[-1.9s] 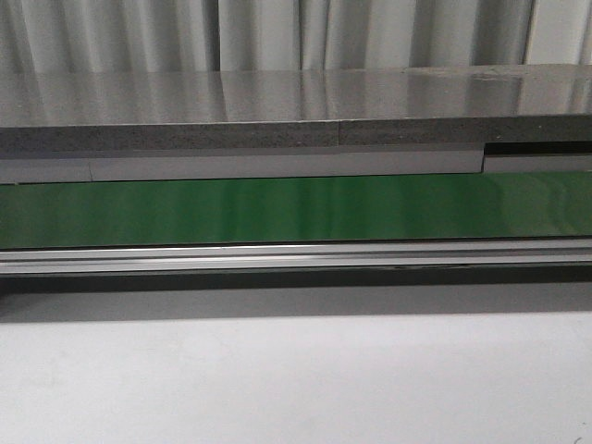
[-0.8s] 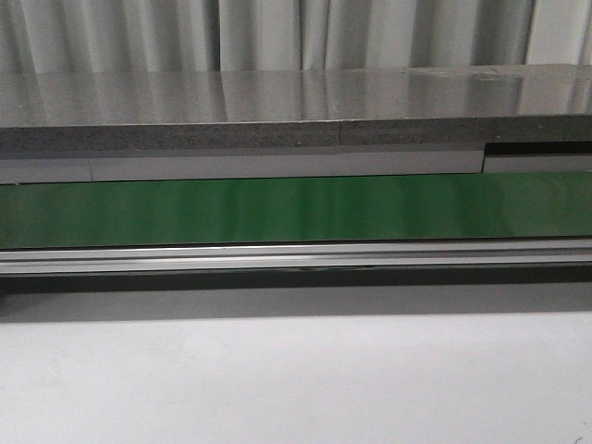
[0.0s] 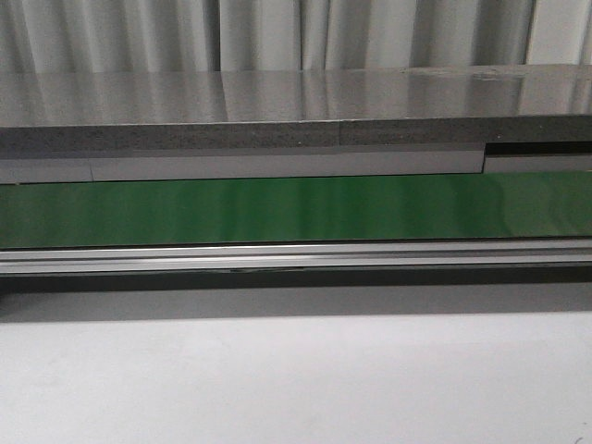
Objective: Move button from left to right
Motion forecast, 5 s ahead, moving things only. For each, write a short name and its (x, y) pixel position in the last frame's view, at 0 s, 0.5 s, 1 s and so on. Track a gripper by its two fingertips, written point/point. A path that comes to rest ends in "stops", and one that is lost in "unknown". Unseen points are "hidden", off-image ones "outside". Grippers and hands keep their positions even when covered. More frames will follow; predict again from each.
yellow push button with black body: hidden hidden hidden hidden hidden (4, 192) (23, 198) (54, 202) (95, 201) (132, 201) (171, 200)

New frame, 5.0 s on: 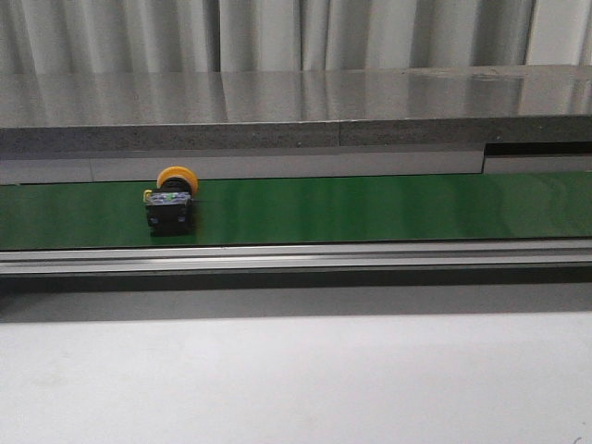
yellow push button with black body: (171, 200) (215, 199) (258, 198) (300, 197) (341, 196) (383, 195) (422, 194) (457, 193) (492, 193) (505, 194) hidden
robot's right gripper: outside outside outside outside outside outside outside (518, 134)/(588, 135) (482, 185)/(545, 183) (495, 213)/(532, 211) (522, 156)/(559, 151)

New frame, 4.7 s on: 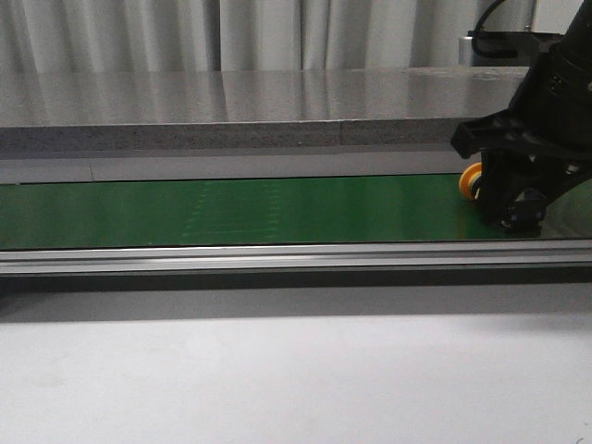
robot's right gripper: (499, 216)/(535, 213) (569, 105)/outside outside outside outside outside outside outside outside outside outside

